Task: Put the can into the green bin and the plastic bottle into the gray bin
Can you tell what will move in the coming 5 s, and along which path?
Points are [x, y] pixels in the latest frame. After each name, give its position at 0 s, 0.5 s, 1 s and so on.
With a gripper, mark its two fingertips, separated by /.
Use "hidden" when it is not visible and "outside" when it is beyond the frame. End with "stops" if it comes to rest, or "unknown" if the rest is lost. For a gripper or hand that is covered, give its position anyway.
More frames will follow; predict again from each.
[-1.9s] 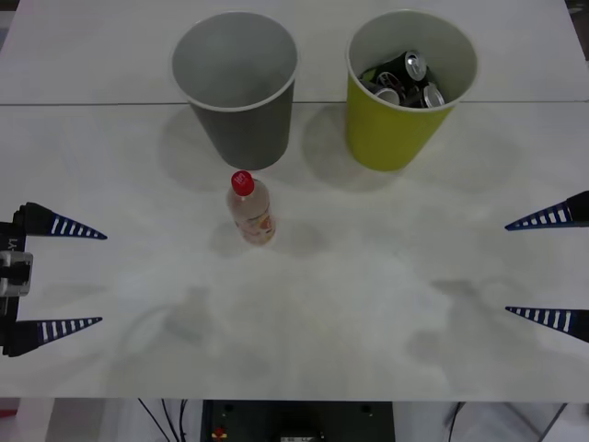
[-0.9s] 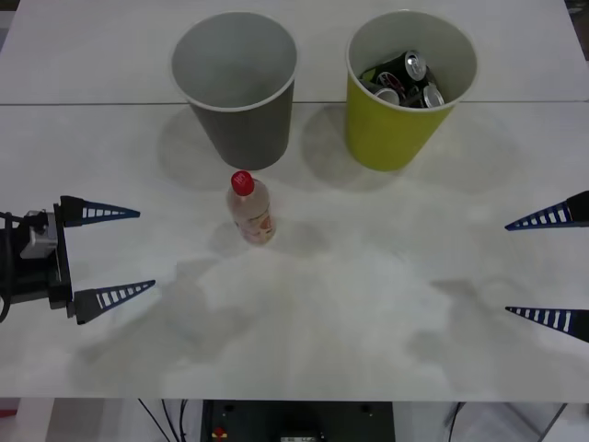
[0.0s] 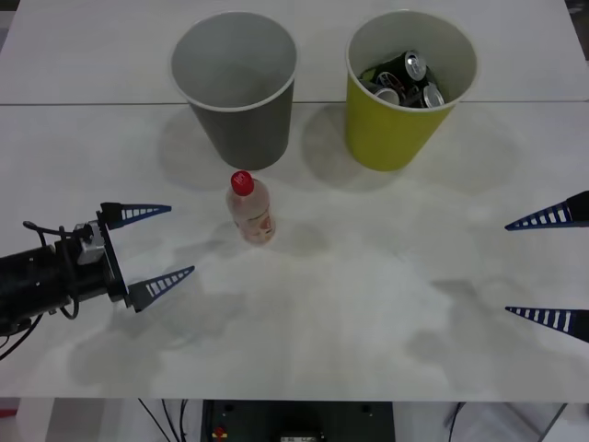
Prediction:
plastic bottle with red cap: [250, 210] [250, 210] [250, 210] [250, 210] [250, 210] [250, 210] [245, 207] [238, 202] [213, 200] [149, 206] [98, 201]
robot's left gripper: [190, 267]/[169, 212] [213, 254]/[187, 203] [233, 243]/[205, 194] [251, 238]/[223, 190] [271, 231]/[242, 183] [288, 227]/[260, 179] [280, 211]/[269, 193] [270, 206]/[264, 195] [232, 204]/[226, 193] [168, 213]/[164, 202] [95, 232]/[94, 222]

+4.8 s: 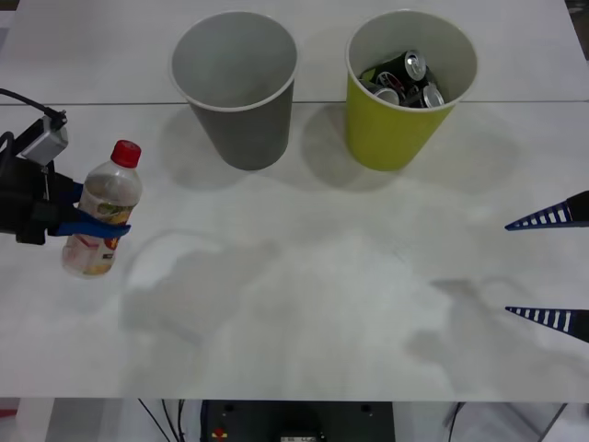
plastic bottle with red cap: [102, 213] [92, 183] [83, 153] [77, 123] [129, 82] [181, 41] [227, 15] [250, 24] [244, 55] [239, 87] [236, 98]
robot's left gripper: [122, 224]/[120, 213] [79, 224]/[76, 217] [80, 190]/[73, 182] [101, 128]/[93, 117] [147, 65]/[139, 55] [200, 32]/[190, 22] [251, 14]/[241, 4] [274, 24]/outside [246, 34]/outside [163, 73]/[140, 31] [104, 127]/[96, 73]

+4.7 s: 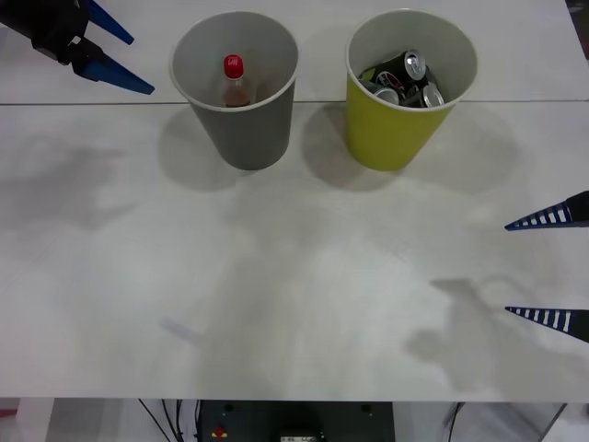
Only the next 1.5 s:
robot's left gripper: [139, 91]/[122, 45] [94, 148]/[87, 91] [71, 213]/[70, 145] [73, 261]/[78, 189]

